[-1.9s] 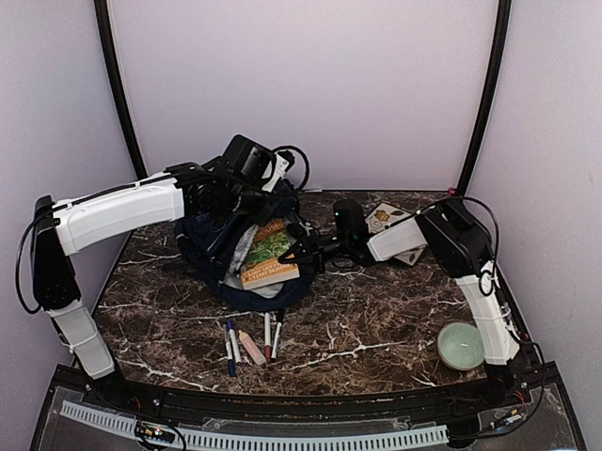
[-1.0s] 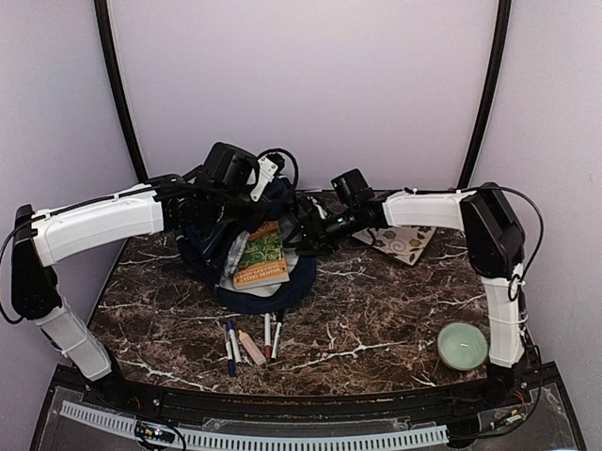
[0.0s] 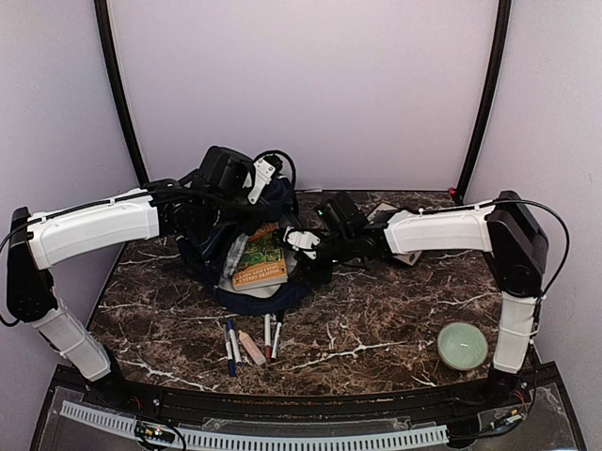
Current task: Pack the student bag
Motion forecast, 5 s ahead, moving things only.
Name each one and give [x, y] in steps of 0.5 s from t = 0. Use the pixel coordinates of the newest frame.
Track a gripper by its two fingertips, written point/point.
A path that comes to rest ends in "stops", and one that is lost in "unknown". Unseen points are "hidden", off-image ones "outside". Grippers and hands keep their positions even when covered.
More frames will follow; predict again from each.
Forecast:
navy blue backpack: [245, 242] [245, 242] [245, 244] [245, 245] [248, 245] [249, 245] [250, 245] [250, 244] [251, 235] stops
left gripper: [261, 214]/[257, 219] [261, 214]/[257, 219] [262, 216]/[259, 221] [265, 219]/[261, 224] [290, 240]/[283, 248] [295, 261]/[285, 272] [255, 274]/[244, 286] [218, 288]/[206, 299] [216, 295]/[202, 305] [224, 298]/[206, 309] [238, 290]/[225, 298]
right gripper: [293, 269]/[303, 278] [279, 273]/[285, 281] [274, 264]/[282, 272] [288, 268]/[296, 278] [309, 297]/[327, 300] [317, 311]/[340, 310] [310, 296]/[326, 301] [303, 281]/[315, 290] [313, 248]/[320, 255] [322, 232]/[329, 242] [321, 225]/[329, 241]

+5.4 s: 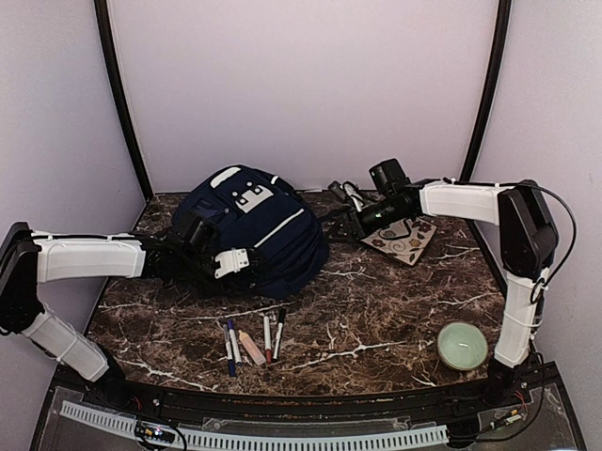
left gripper: [249, 283]/[239, 290] [253, 283]/[244, 290] [256, 279]/[250, 285] [253, 275]/[248, 279] [250, 274]/[246, 278] stops
right gripper: [320, 220]/[328, 240] [319, 237]/[326, 251] [314, 244]/[319, 252] [303, 276]/[313, 284] [291, 287]/[302, 292] [279, 296]/[291, 300] [276, 299]/[288, 303] [272, 299]/[284, 303] [274, 297]/[285, 301] [287, 287]/[295, 291] [299, 277]/[305, 281]

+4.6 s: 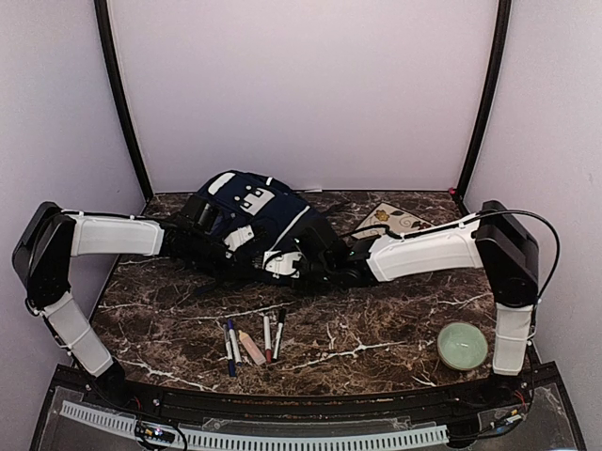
navy blue backpack: [257, 230] [257, 230] [257, 230] [257, 230] [251, 233] [246, 236] [246, 236] [247, 236] [247, 237] [247, 240] [248, 243]
left gripper: [248, 271]/[244, 274] [250, 271]/[245, 274] [249, 272]/[244, 276] [247, 273]/[243, 277] [258, 281]/[252, 289] [270, 288]/[262, 299] [281, 287]/[272, 297] [290, 286]/[283, 296] [285, 289]/[279, 297] [267, 296]/[262, 301] [268, 295]/[262, 301]
right gripper: [291, 285]/[298, 288] [302, 274]/[308, 278] [320, 260]/[326, 264] [339, 246]/[345, 250] [323, 259]/[329, 264] [309, 271]/[315, 276] [309, 271]/[315, 276] [312, 270]/[318, 275] [319, 260]/[325, 265] [324, 239]/[328, 243] [327, 233]/[330, 238]

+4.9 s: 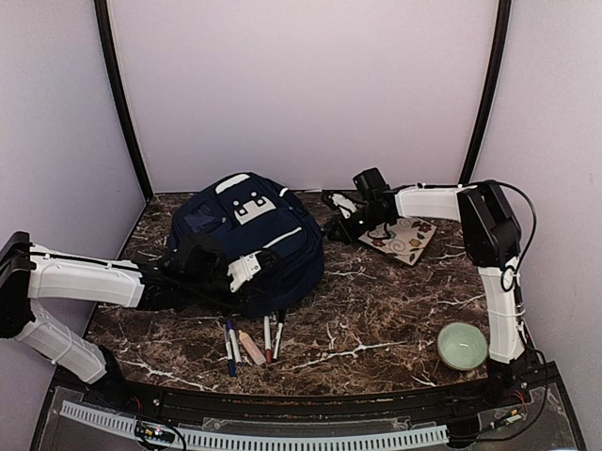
left gripper: [262, 300]/[256, 305] [301, 274]/[293, 282] [324, 271]/[317, 280] [325, 276]/[318, 284] [325, 279]/[320, 285] [327, 274]/[322, 281] [330, 269]/[325, 276] [319, 265]/[314, 273] [274, 264]/[268, 273] [254, 263]/[248, 273] [251, 263]/[246, 272]
right gripper: [325, 232]/[329, 237] [332, 238]/[336, 242] [332, 238]/[336, 242] [332, 237]/[336, 242] [335, 233]/[339, 238] [343, 219]/[349, 225] [351, 205]/[359, 212] [354, 199]/[364, 206] [343, 212]/[357, 218] [327, 240]/[343, 246] [308, 280]/[324, 284]

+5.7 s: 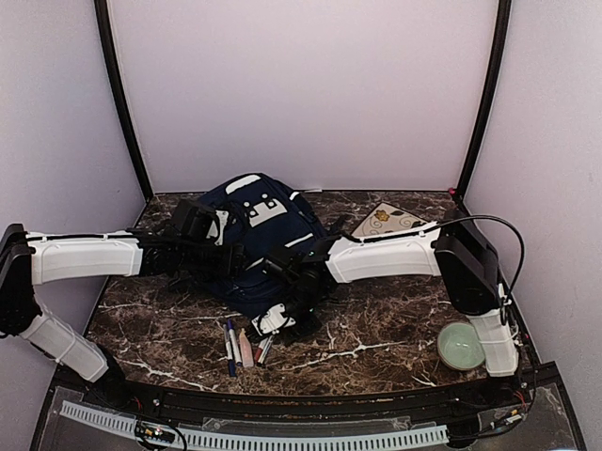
white marker with black cap: [271, 342] [271, 342] [273, 344] [281, 348] [304, 335] [343, 308] [369, 286] [371, 274] [372, 268] stops
left gripper: [247, 262]/[245, 272] [249, 263]/[246, 272] [251, 265]/[248, 274] [251, 265]/[248, 274] [256, 263]/[252, 273] [266, 258]/[259, 270] [275, 258]/[266, 270] [284, 264]/[274, 275] [287, 265]/[277, 274] [282, 259]/[274, 267] [282, 255]/[276, 262]
right gripper: [280, 337]/[297, 339] [274, 338]/[291, 338] [270, 340]/[286, 339] [282, 345]/[291, 343] [308, 334]/[315, 332] [349, 309]/[357, 309] [376, 289]/[384, 289] [377, 278]/[384, 278] [377, 272]/[383, 273] stops

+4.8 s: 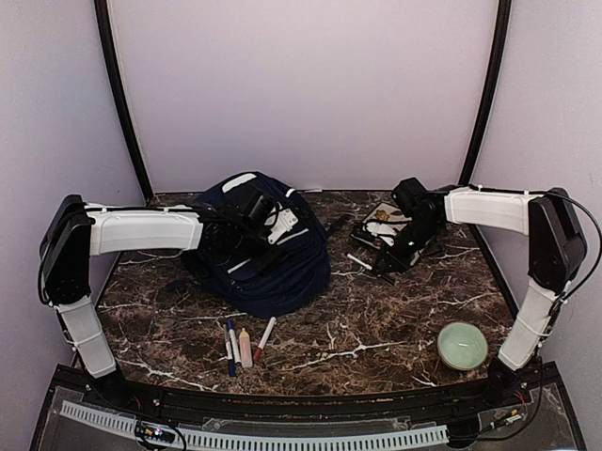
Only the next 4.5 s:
white marker with black cap: [371, 269] [364, 267] [358, 265] hidden hidden hidden hidden [254, 235] [250, 238] [242, 244]
left gripper: [278, 256]/[272, 262] [283, 246]/[277, 253] [280, 232]/[274, 238] [258, 215]/[253, 220] [243, 211]/[238, 216] stops
right gripper: [374, 272]/[381, 273] [368, 270]/[374, 271] [352, 267]/[358, 269] [299, 260]/[306, 263] [263, 266]/[269, 270] [239, 258]/[246, 264] [244, 250]/[255, 258] [299, 279]/[315, 277] [283, 305]/[301, 302] [256, 317]/[276, 315]

